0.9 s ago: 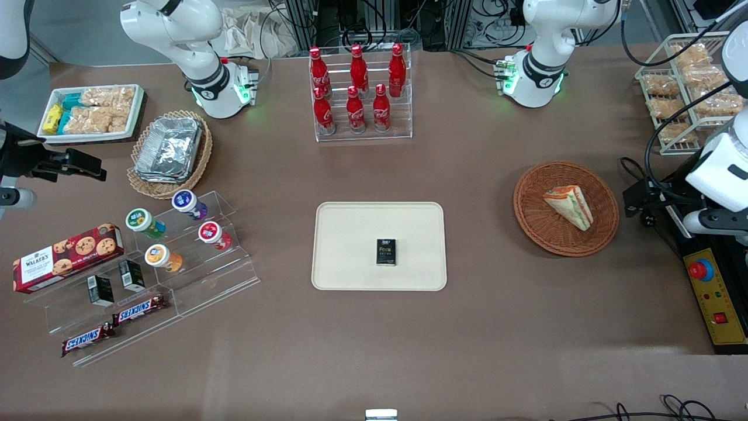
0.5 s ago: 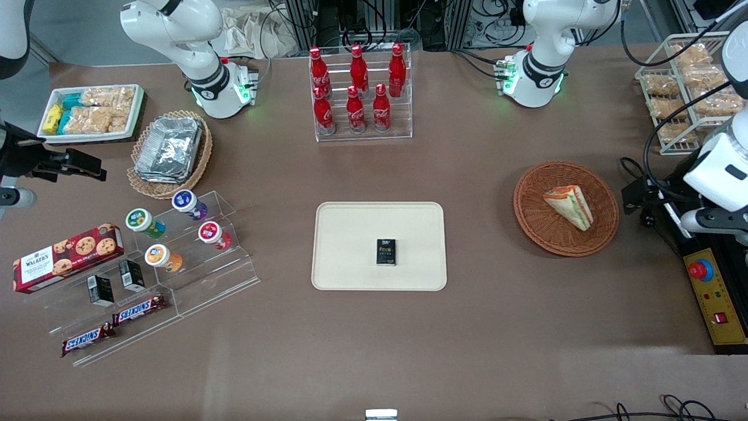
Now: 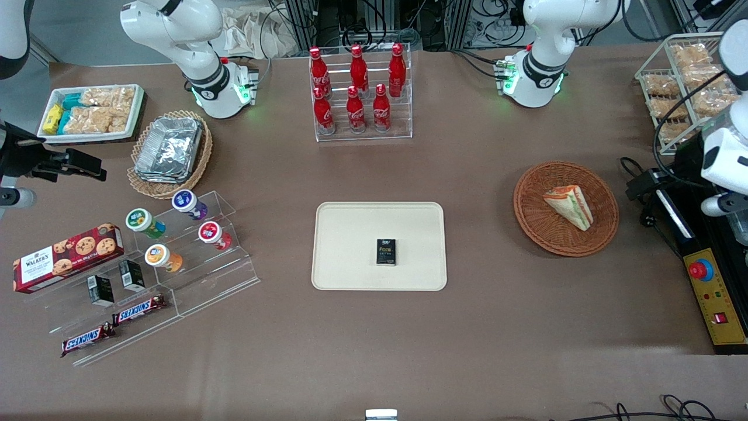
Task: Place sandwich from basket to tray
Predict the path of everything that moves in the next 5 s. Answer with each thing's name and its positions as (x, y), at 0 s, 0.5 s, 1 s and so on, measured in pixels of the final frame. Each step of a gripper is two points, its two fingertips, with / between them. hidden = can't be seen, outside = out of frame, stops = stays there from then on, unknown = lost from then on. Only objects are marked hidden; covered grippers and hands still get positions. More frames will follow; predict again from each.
wrapped triangular sandwich: (569, 206) (569, 206) (569, 206) (569, 206) (572, 205) (591, 197) (594, 191) (528, 197) (471, 217) (441, 235) (433, 242)
gripper: (630, 198)/(670, 185) (604, 199)/(626, 178) (579, 214)/(593, 190) (564, 217)/(578, 194) (563, 211)/(572, 199) (575, 199)/(580, 194) (599, 180)/(606, 175) (517, 180)/(525, 178) (452, 206)/(459, 205) (432, 222)/(440, 222) (426, 236)/(432, 235)

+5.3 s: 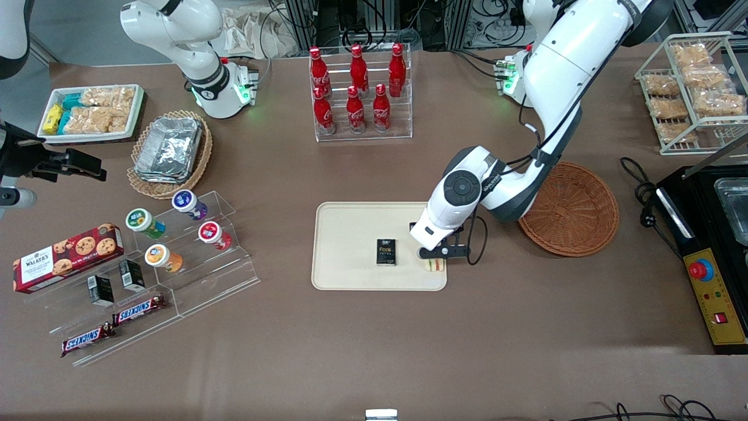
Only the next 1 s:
gripper: (423, 238)/(436, 237) (420, 246)/(453, 241) (515, 228)/(558, 225)

